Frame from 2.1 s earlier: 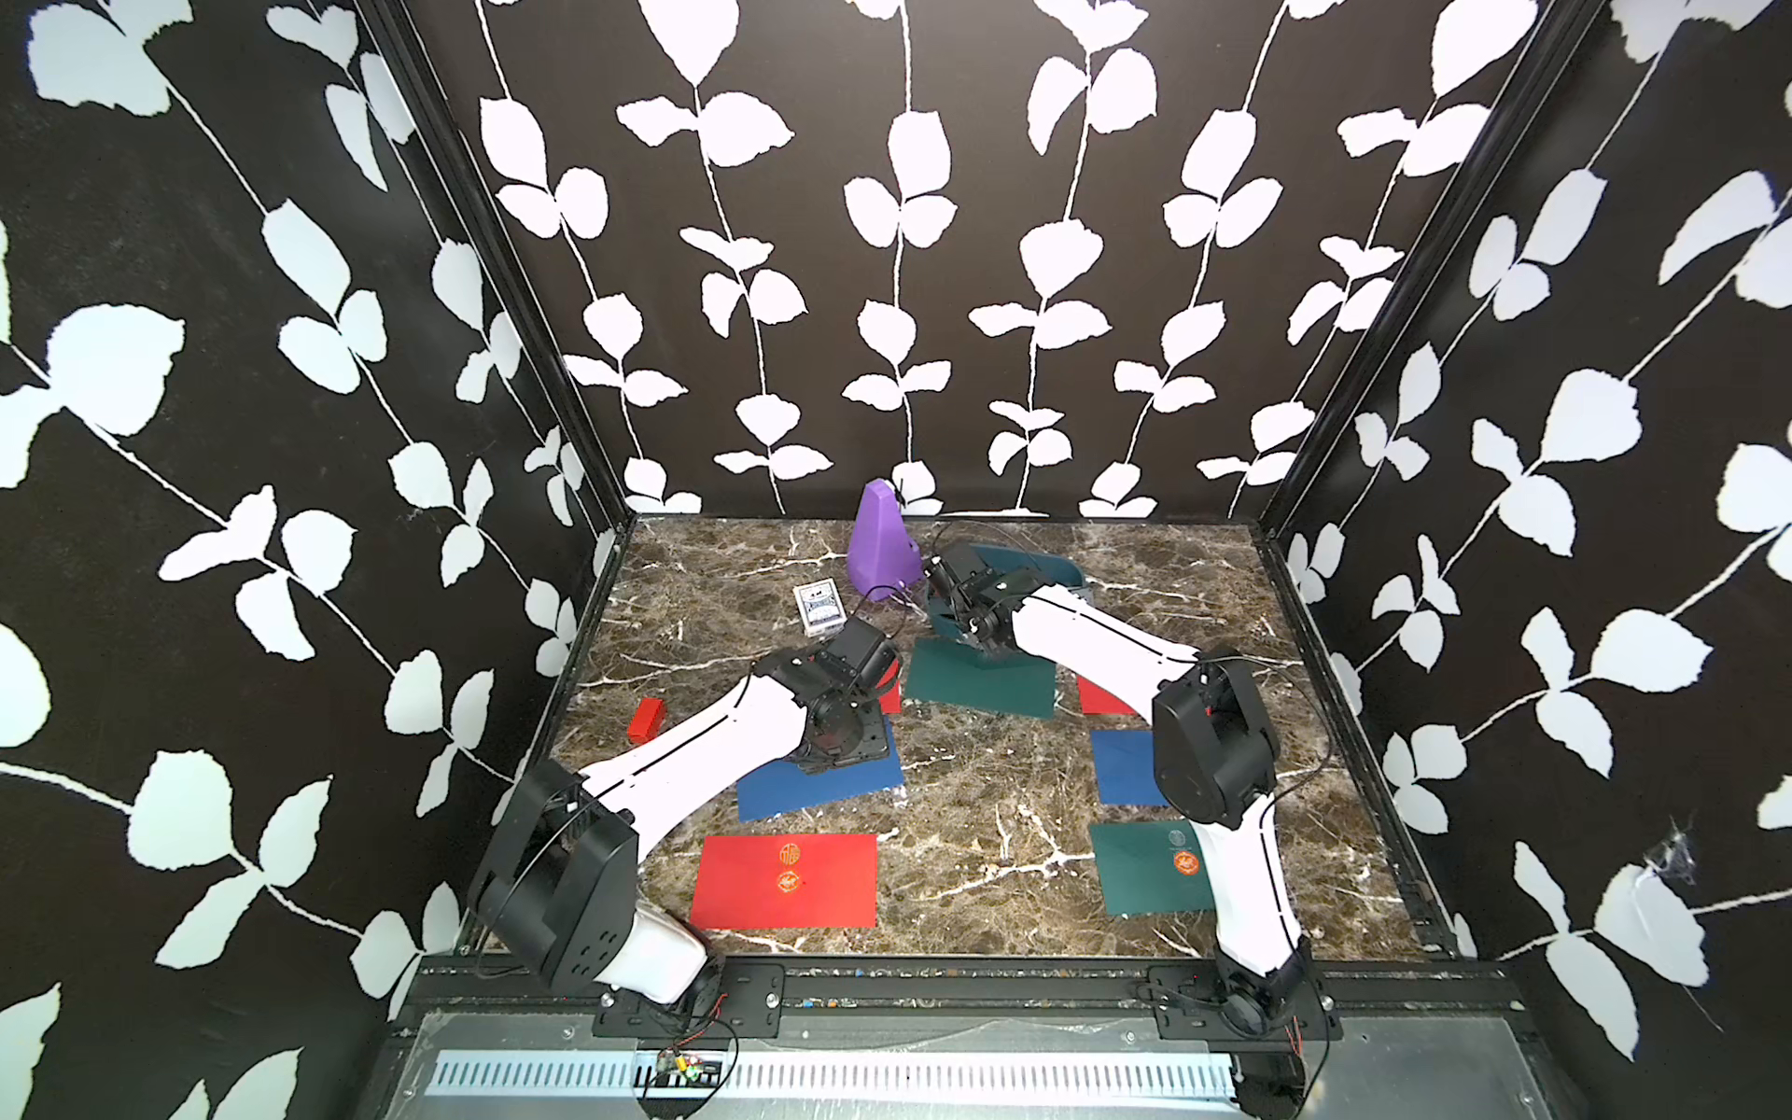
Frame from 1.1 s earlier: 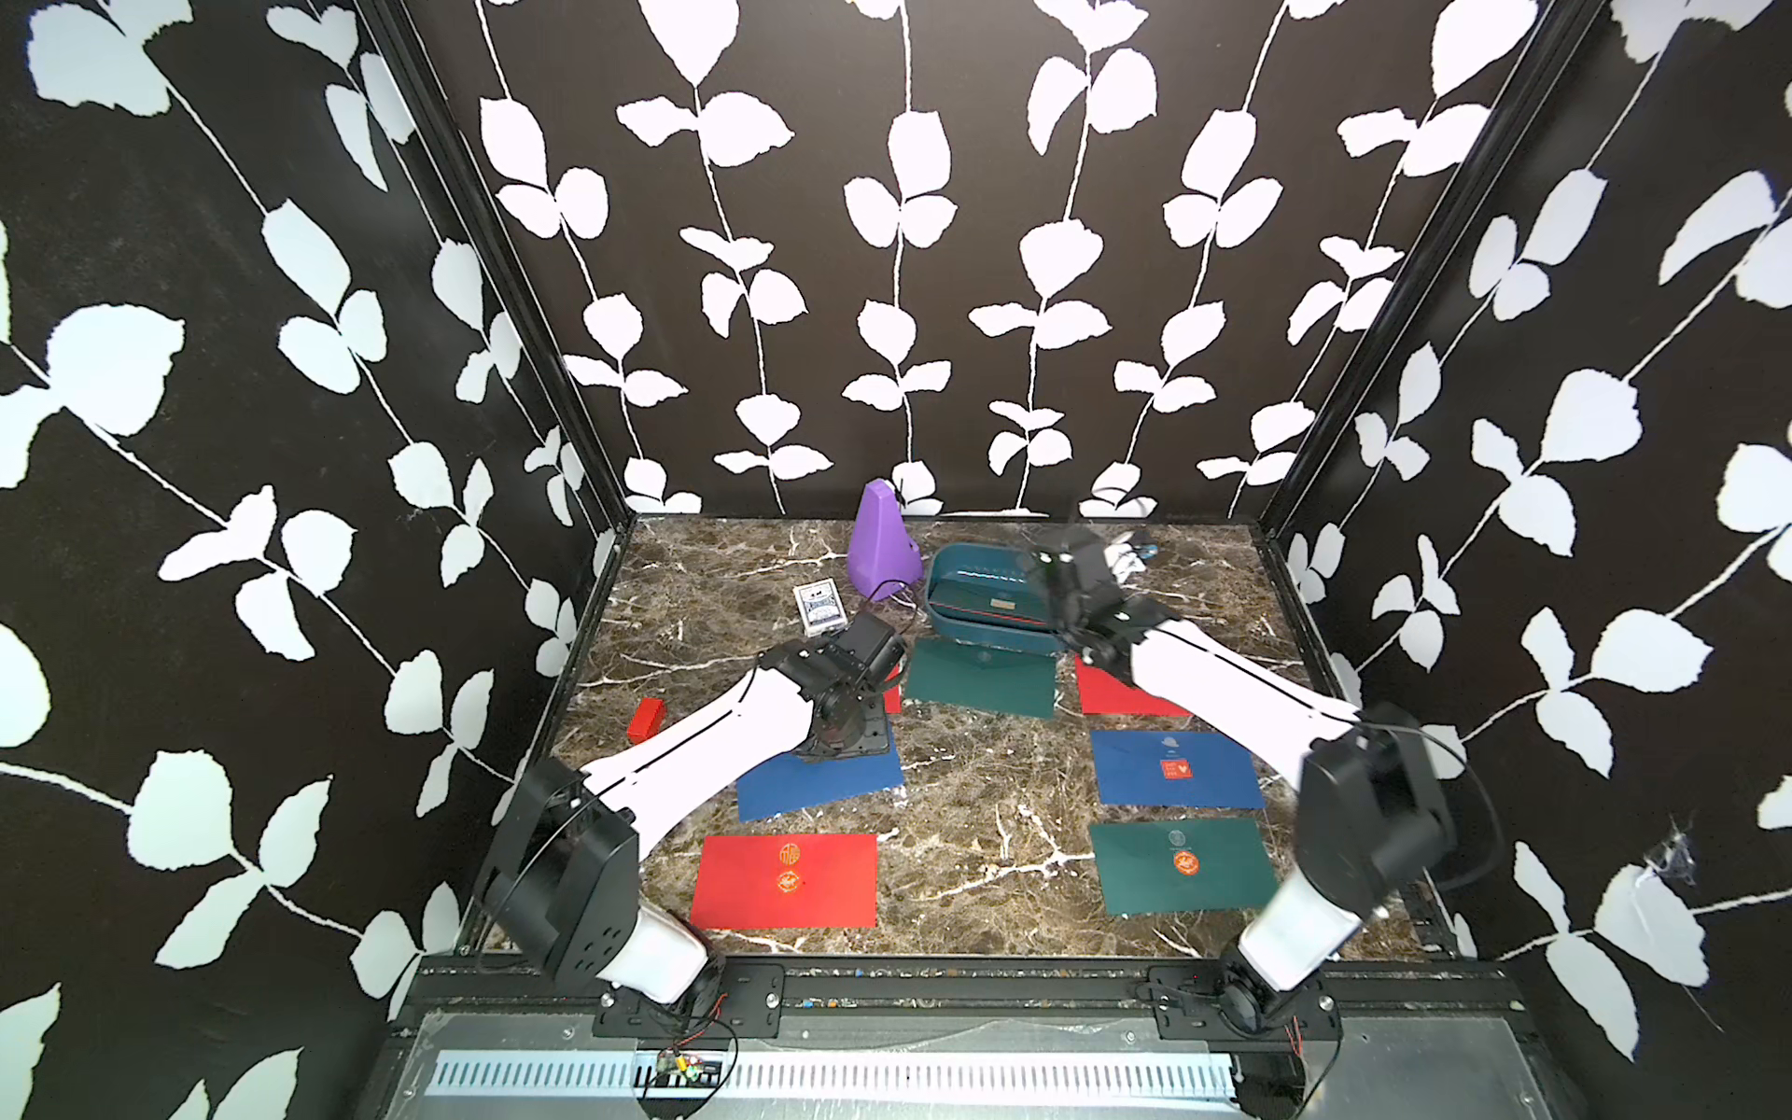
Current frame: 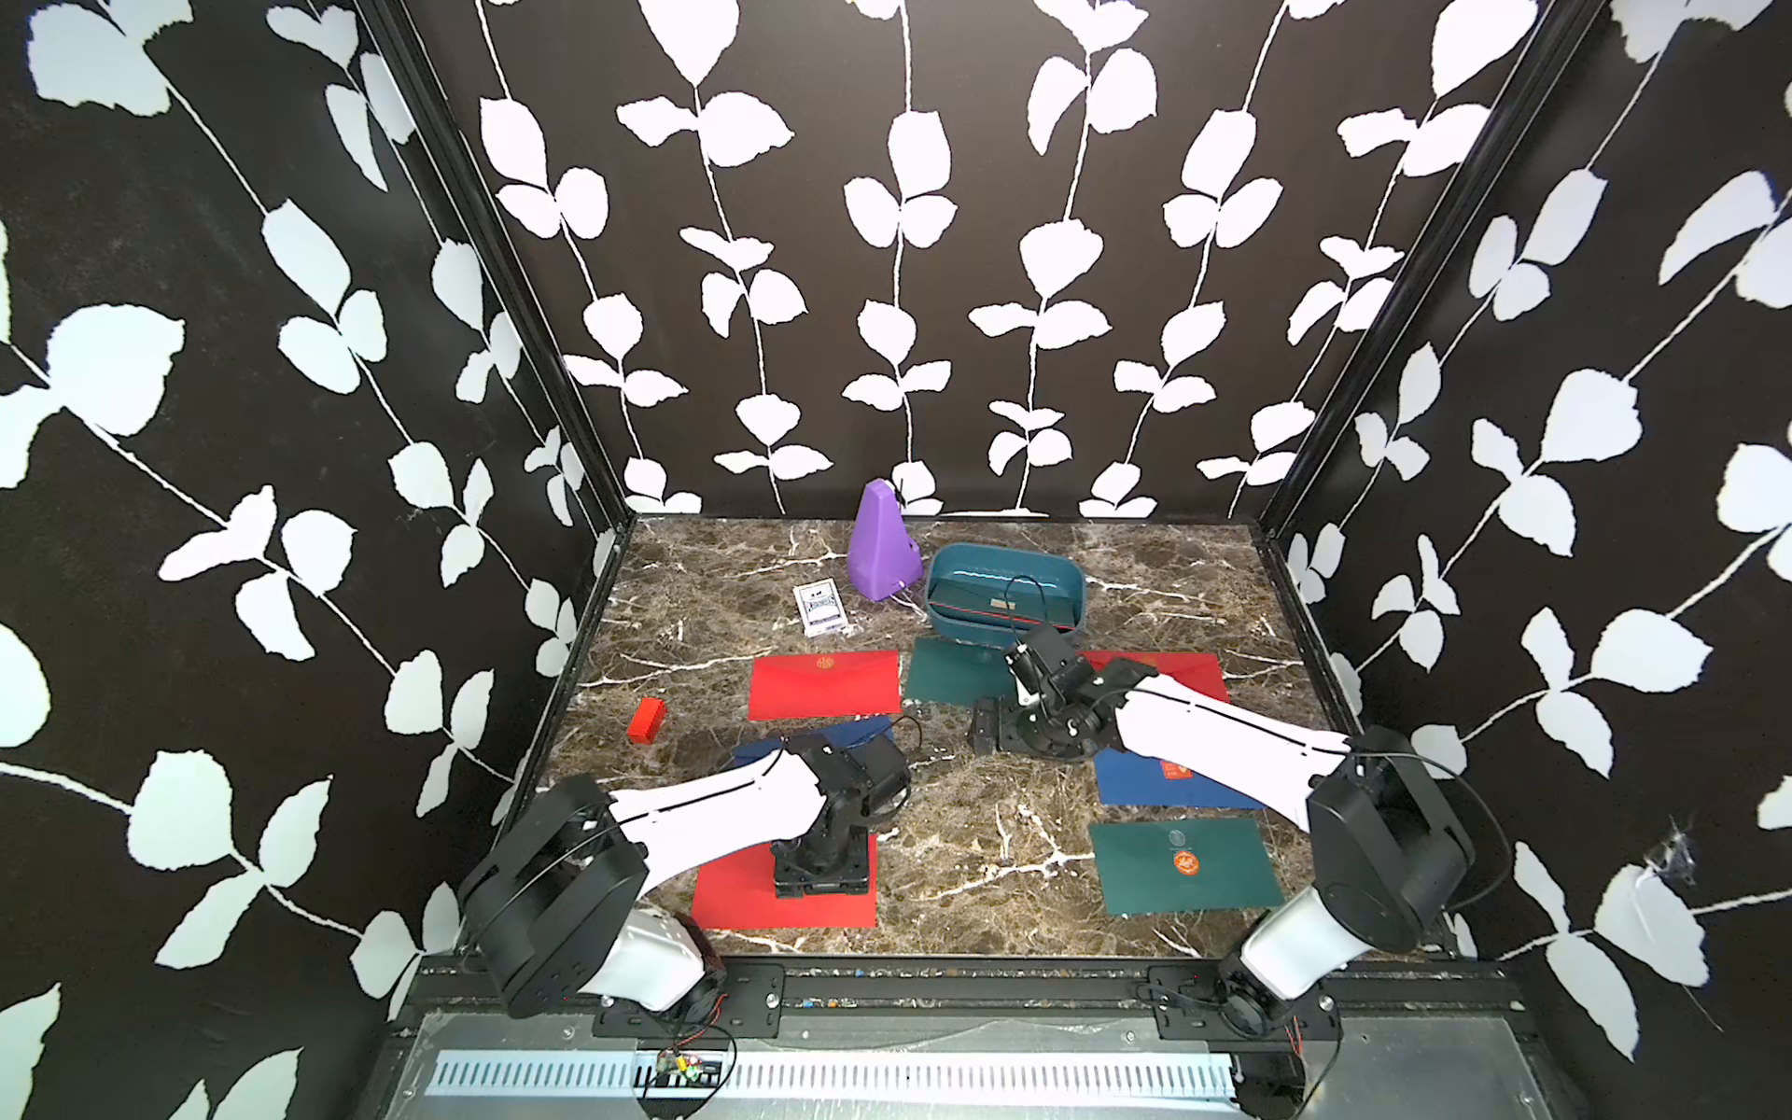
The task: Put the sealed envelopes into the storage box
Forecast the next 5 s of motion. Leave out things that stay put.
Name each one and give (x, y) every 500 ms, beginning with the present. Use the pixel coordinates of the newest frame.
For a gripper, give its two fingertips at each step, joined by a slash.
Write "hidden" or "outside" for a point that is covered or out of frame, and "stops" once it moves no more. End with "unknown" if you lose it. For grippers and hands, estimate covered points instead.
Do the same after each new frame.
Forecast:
red envelope with gold seal: (787, 882) (829, 879) (963, 795) (969, 792) (965, 791) (965, 788) (969, 784) (963, 778) (1011, 795) (1023, 681) (1023, 607)
left gripper: (778, 890)/(865, 890) (834, 882)/(918, 876) (966, 795)/(1044, 781) (910, 762)/(988, 750) (885, 786)/(960, 782) (871, 802)/(945, 801) (871, 804)/(946, 801) (871, 804)/(946, 801) (904, 734)/(977, 722) (827, 756)/(904, 738) (774, 779)/(854, 756)
right gripper: (974, 748)/(980, 703) (1008, 720)/(1025, 680) (1064, 731)/(1078, 692) (1039, 759)/(1056, 717) (1018, 792)/(1026, 764) (1007, 813)/(1007, 794) (1019, 812)/(1016, 790) (1008, 804)/(1005, 781) (1050, 818)/(1050, 798) (1041, 695)/(1038, 676) (1017, 611)/(1013, 593)

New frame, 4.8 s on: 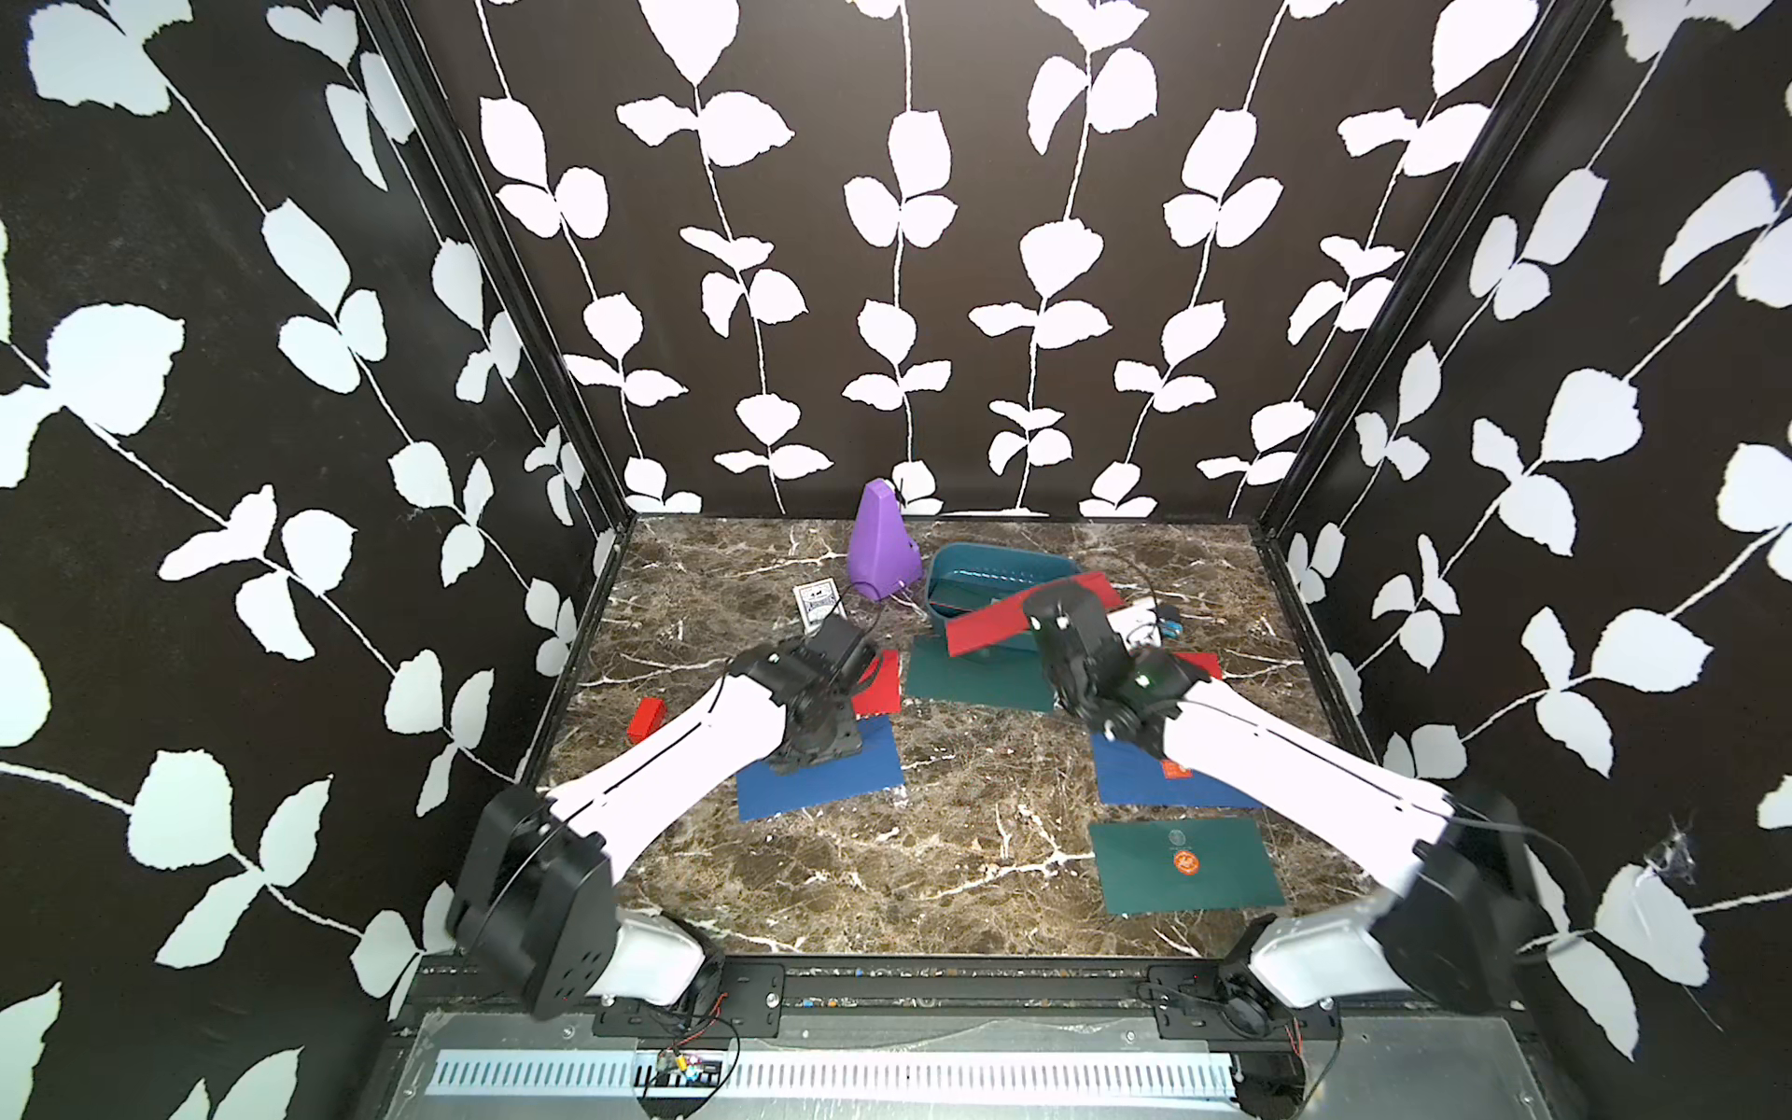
green envelope with orange seal: (1184, 865) (1184, 865) (1184, 865) (1184, 865) (1184, 865) (1184, 865) (1180, 865) (1123, 847) (1041, 819) (1026, 814) (1011, 809)
left gripper: (781, 770)/(860, 748) (762, 793)/(846, 769) (753, 798)/(835, 773) (745, 798)/(825, 773) (741, 801)/(821, 776) (748, 806)/(832, 783) (750, 805)/(834, 783) (747, 805)/(831, 783) (760, 801)/(843, 784) (806, 788)/(885, 776) (852, 775)/(927, 769)
right gripper: (1036, 622)/(1030, 602) (989, 596)/(986, 579) (963, 606)/(968, 584) (941, 626)/(956, 597) (938, 678)/(959, 641) (1029, 787)/(1047, 745) (1063, 829)/(1079, 786) (979, 817)/(996, 773) (931, 792)/(951, 752) (964, 804)/(976, 771) (997, 816)/(1001, 790)

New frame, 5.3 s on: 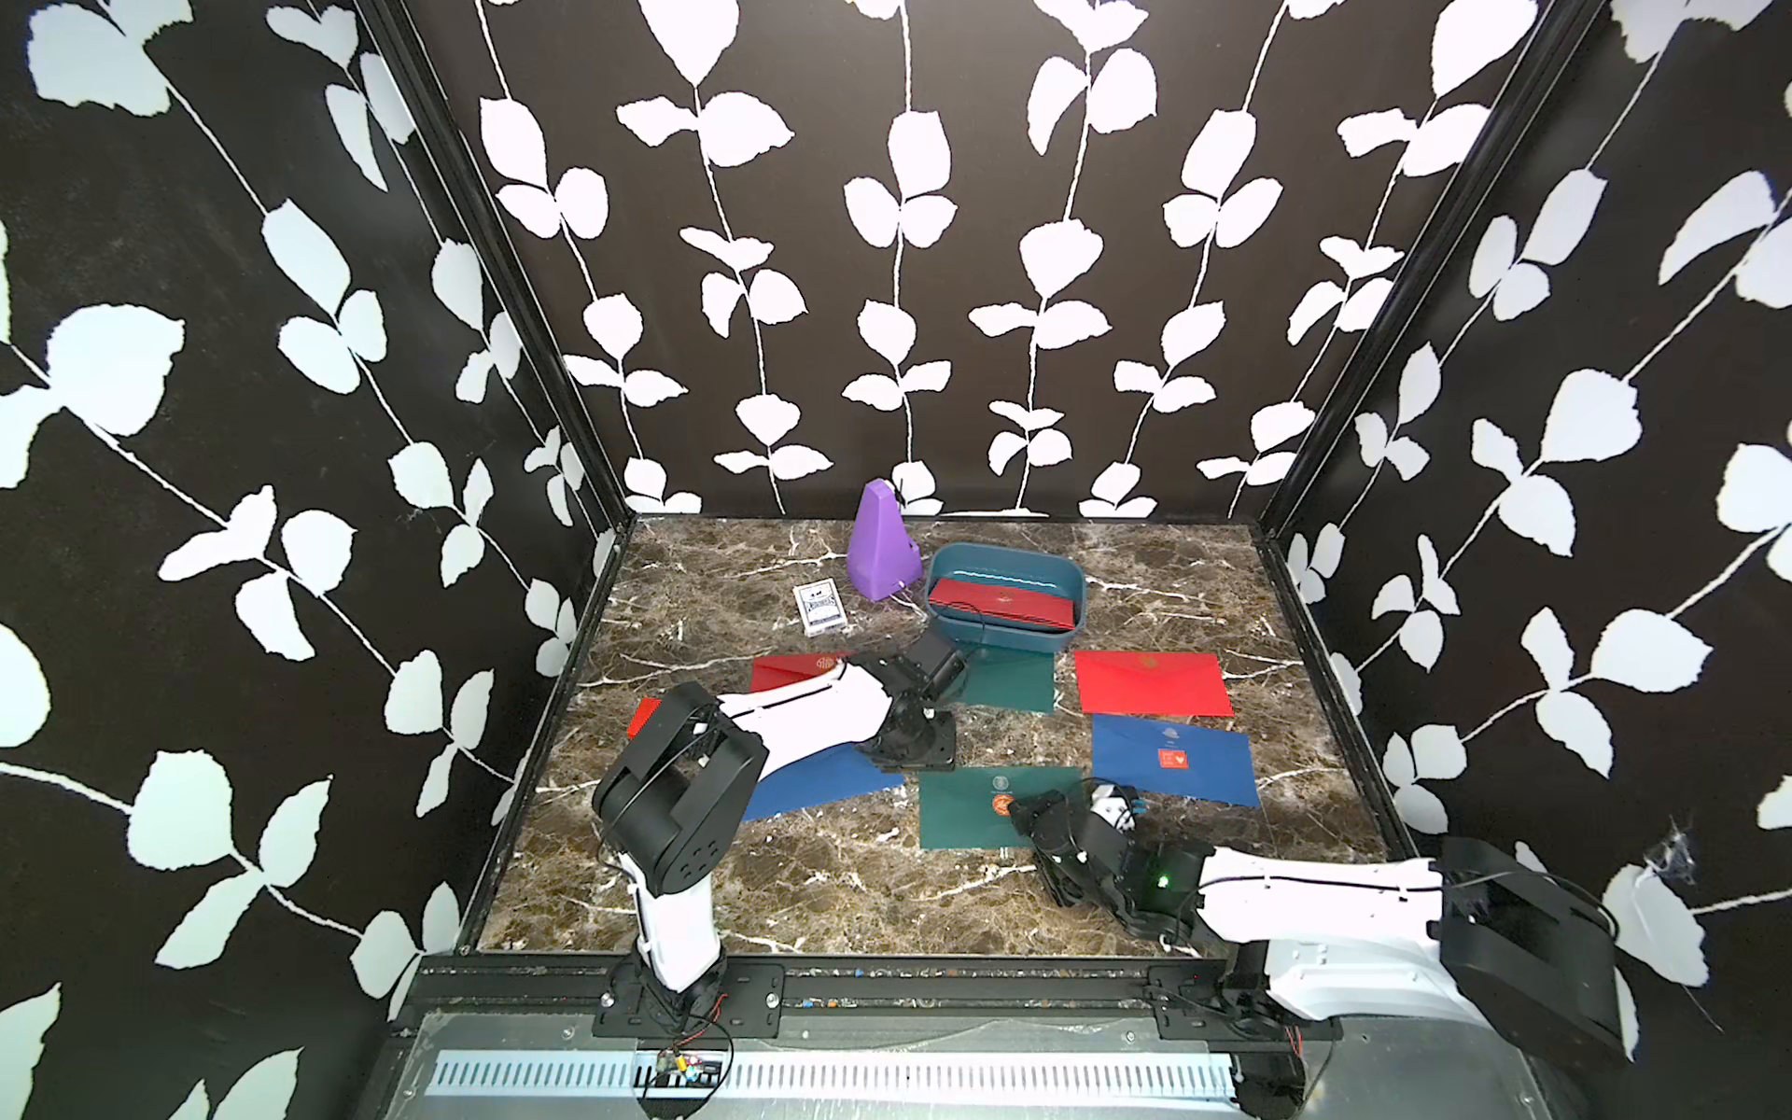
green envelope with orange seal: (1002, 806) (1004, 800) (1005, 791) (1014, 781) (1028, 772) (1019, 667) (1007, 585) stops
left gripper: (879, 767)/(952, 764) (897, 783)/(966, 784) (904, 790)/(972, 792) (883, 749)/(951, 746) (847, 680)/(917, 668) (780, 795)/(860, 783) (756, 833)/(837, 818) (756, 828)/(837, 812) (757, 822)/(838, 805) (761, 811)/(842, 795) (768, 796)/(852, 781)
right gripper: (1016, 823)/(1016, 801) (1044, 831)/(1042, 807) (1044, 833)/(1043, 808) (1043, 813)/(1044, 789) (1056, 782)/(1058, 759) (1029, 681)/(1028, 662) (1011, 600)/(1009, 580) (1003, 601)/(1002, 581) (997, 602)/(1000, 581) (997, 602)/(1023, 571) (1039, 689)/(1057, 647)

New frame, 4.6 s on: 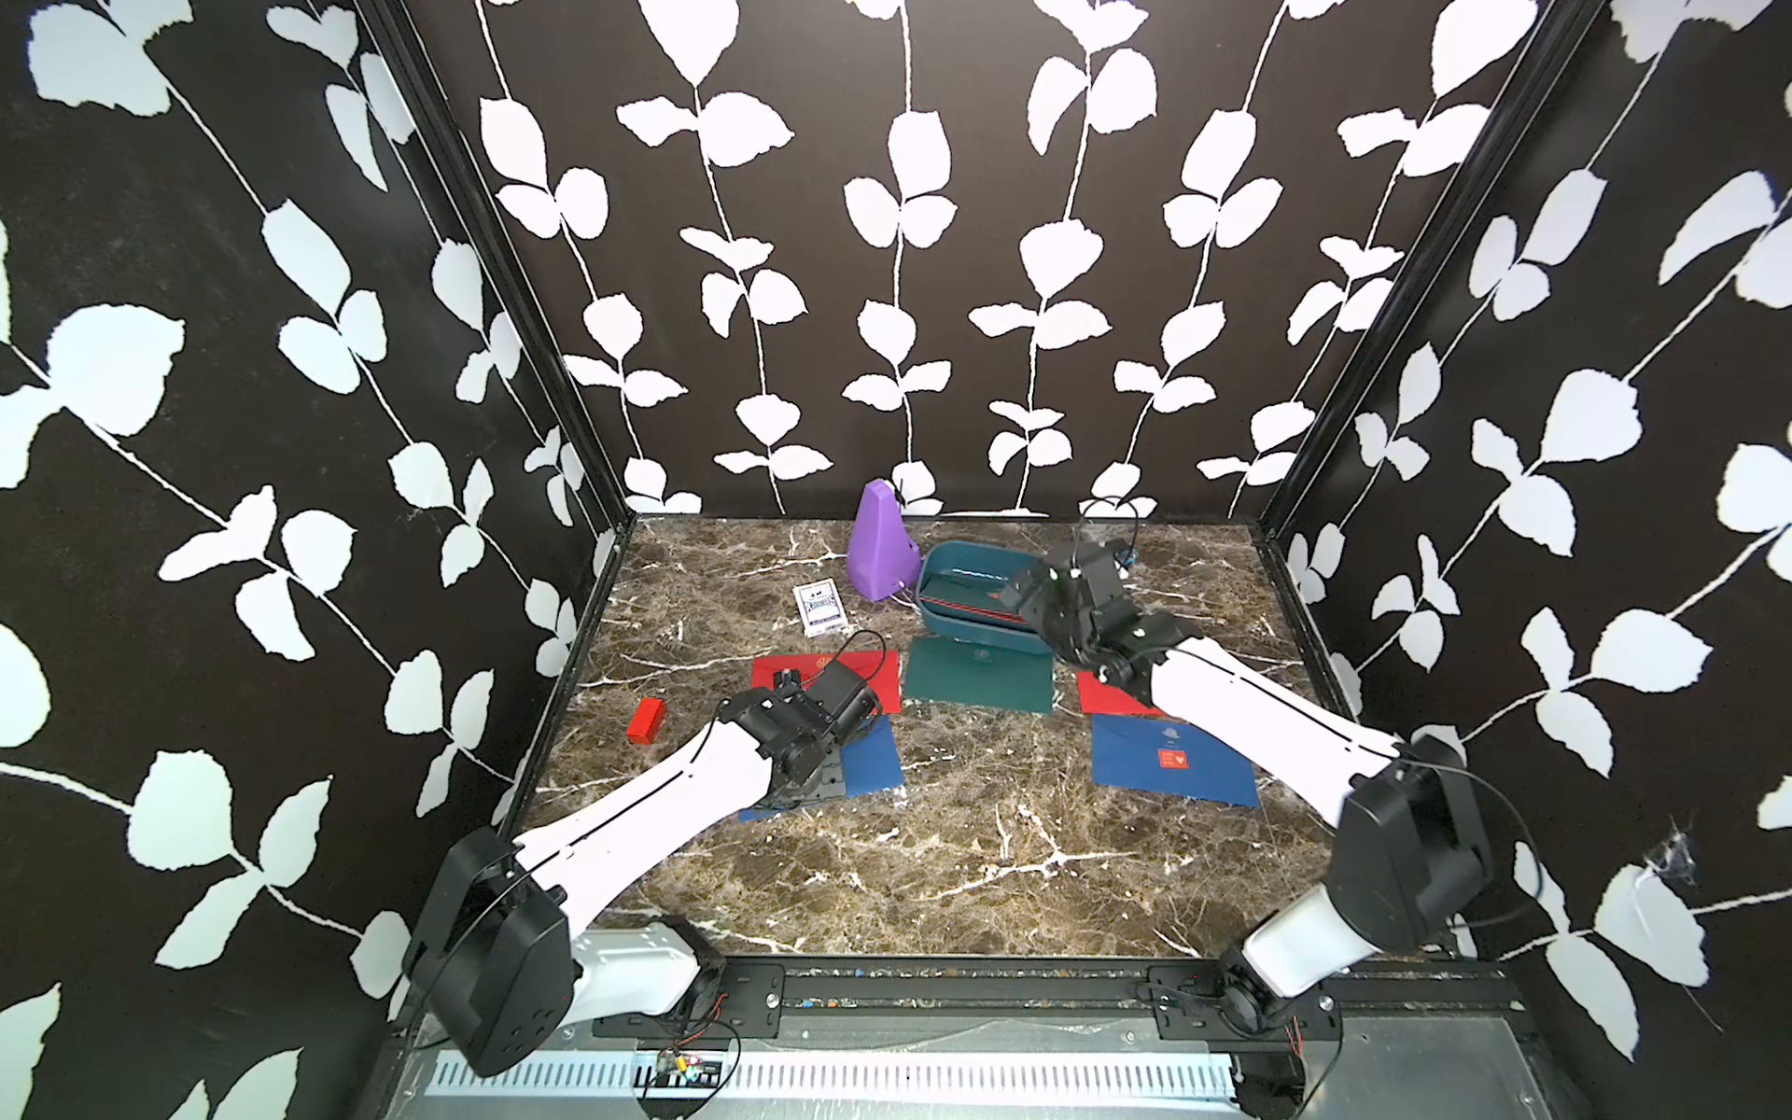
blue envelope with red seal: (1173, 759) (1173, 759) (1148, 761) (1122, 763) (1039, 781) (1029, 784) (1025, 779) (1020, 770) (1015, 761) stops
left gripper: (762, 809)/(843, 792) (770, 792)/(854, 778) (772, 788)/(855, 775) (775, 783)/(856, 771) (787, 764)/(865, 756) (853, 754)/(925, 744) (902, 753)/(969, 746) (920, 761)/(989, 762) (932, 767)/(1002, 774) stops
right gripper: (997, 602)/(1028, 568) (1050, 711)/(1064, 666) (1030, 742)/(1040, 697) (1010, 772)/(1015, 727) (927, 815)/(935, 764) (1015, 794)/(1033, 752) (1054, 804)/(1073, 767) (1052, 800)/(1064, 772) stops

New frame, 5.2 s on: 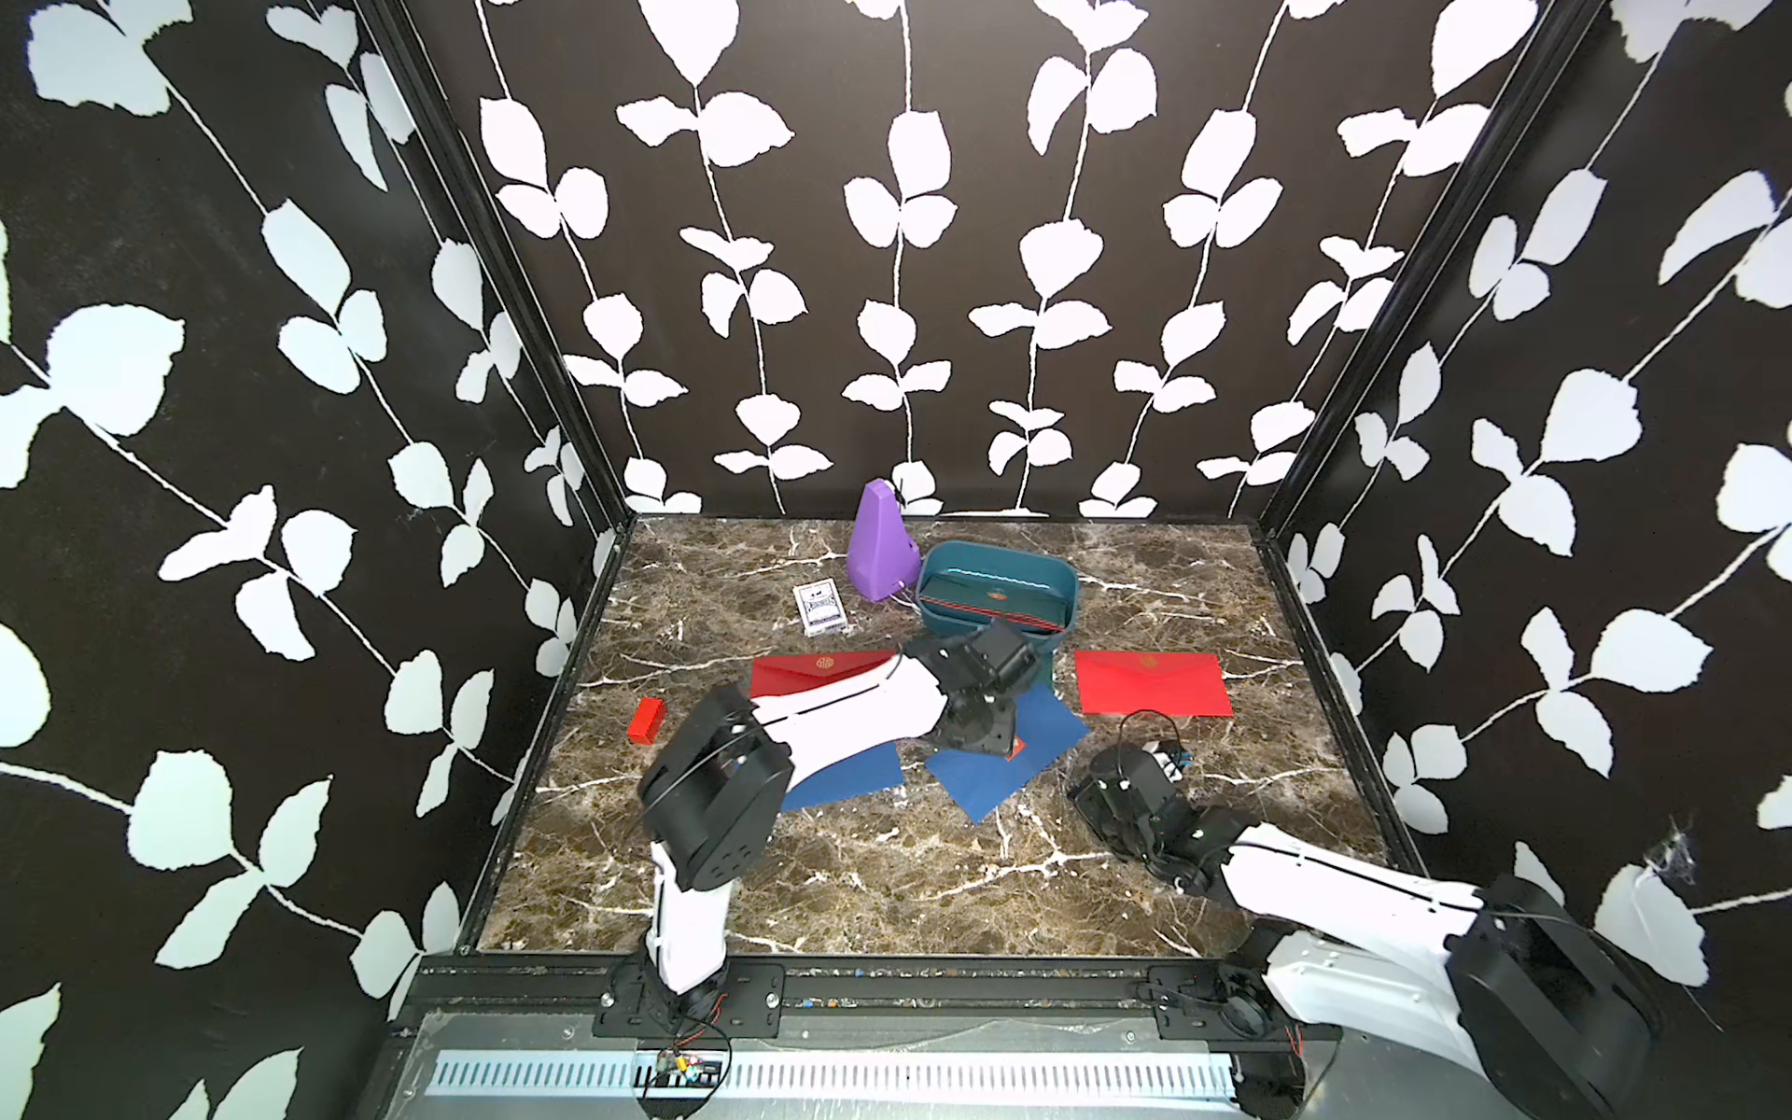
blue envelope with red seal: (1008, 748) (1006, 746) (1005, 743) (1010, 742) (1051, 767) (1048, 713) (1032, 639) (1013, 583) (999, 586) stops
left gripper: (935, 742)/(1008, 753) (940, 740)/(1008, 755) (944, 739)/(1008, 757) (944, 739)/(1008, 759) (928, 703)/(997, 712) (877, 724)/(951, 722) (819, 760)/(897, 748) (772, 791)/(853, 771) stops
right gripper: (1072, 801)/(1084, 776) (1055, 771)/(1060, 749) (1040, 746)/(1039, 725) (1041, 756)/(1038, 734) (1080, 781)/(1084, 759) (1052, 725)/(1056, 703) (1006, 647)/(1008, 627) (965, 586)/(965, 567) (943, 590)/(943, 570) (932, 593)/(933, 573) (972, 587)/(972, 560)

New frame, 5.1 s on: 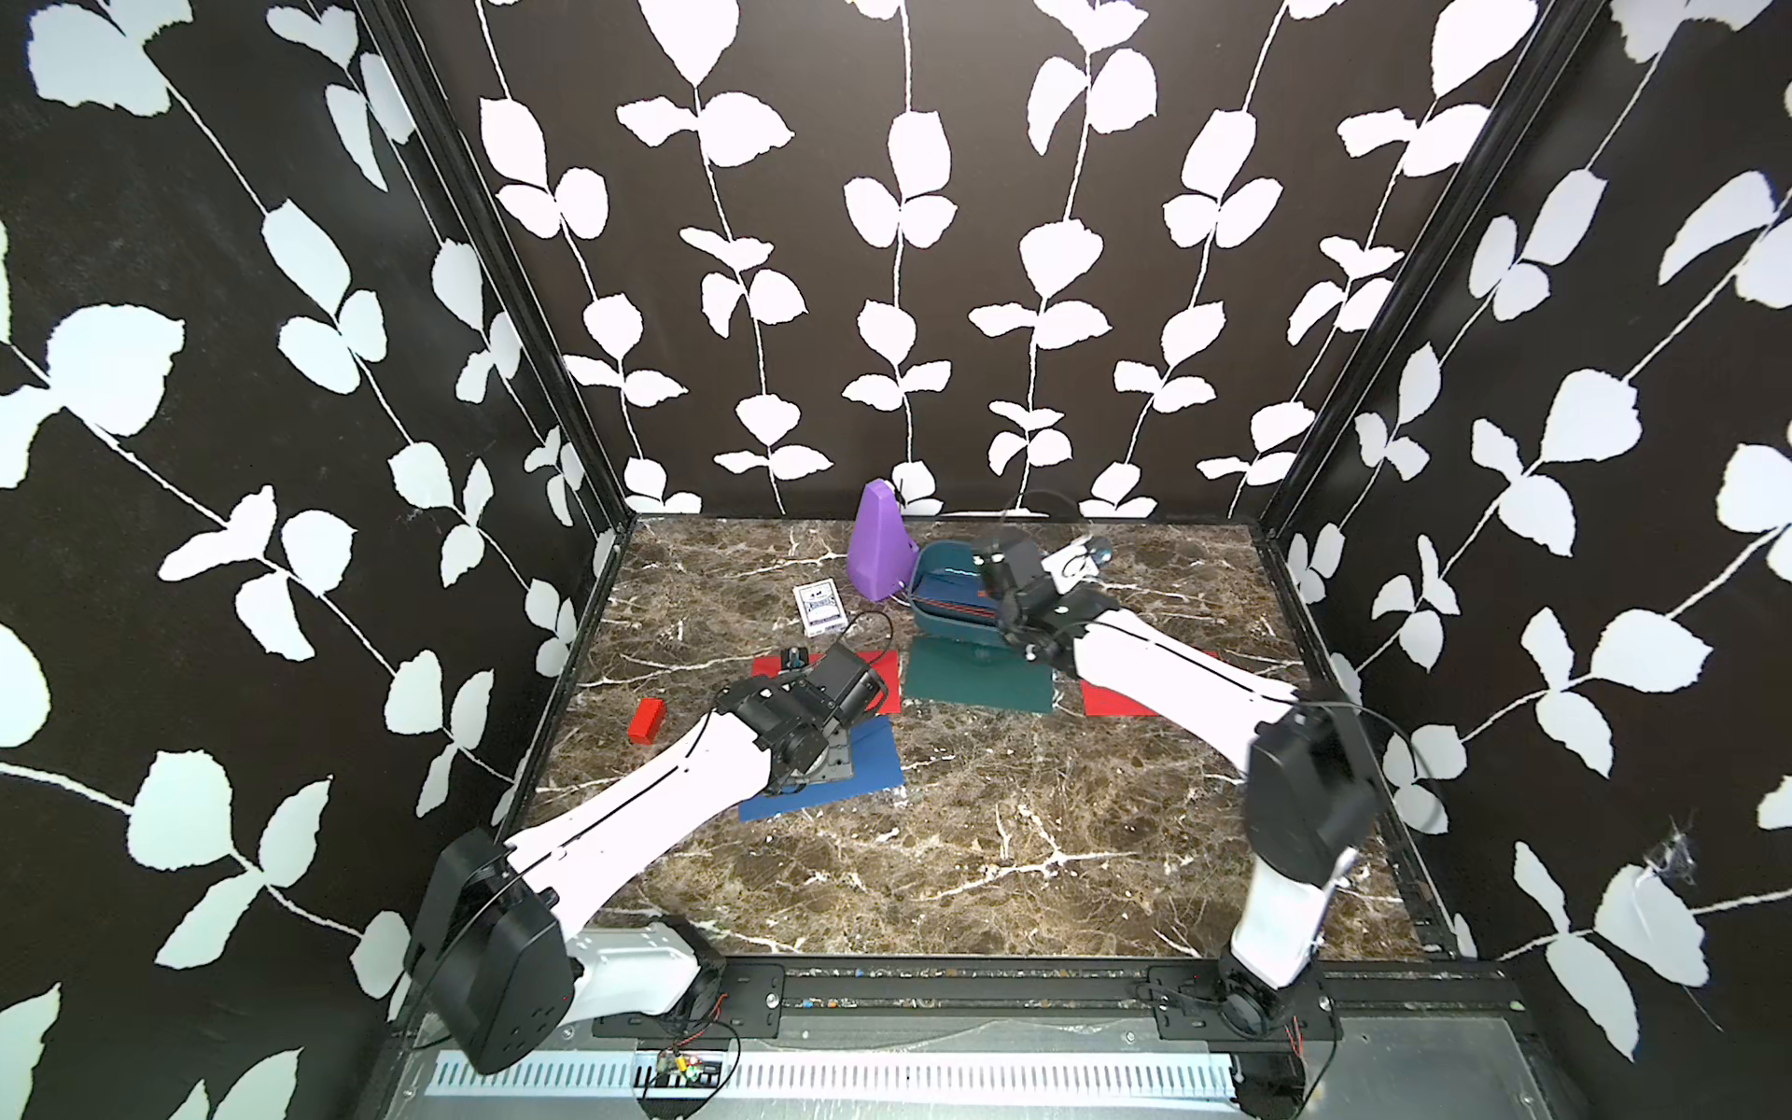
blue envelope with small emblem: (818, 767) (818, 767) (818, 767) (822, 767) (887, 791) (918, 800) stops
left gripper: (770, 792)/(851, 773) (780, 789)/(861, 777) (784, 764)/(854, 753) (784, 769)/(863, 766) (839, 796)/(920, 799) (837, 785)/(917, 782) (819, 786)/(899, 779) (812, 814)/(896, 811) stops
right gripper: (980, 585)/(980, 557) (1012, 667)/(1016, 626) (1050, 711)/(1058, 664) (999, 733)/(1003, 686) (990, 744)/(993, 696) (990, 766)/(999, 720) (984, 784)/(998, 738) (968, 783)/(983, 735) (954, 781)/(971, 734) stops

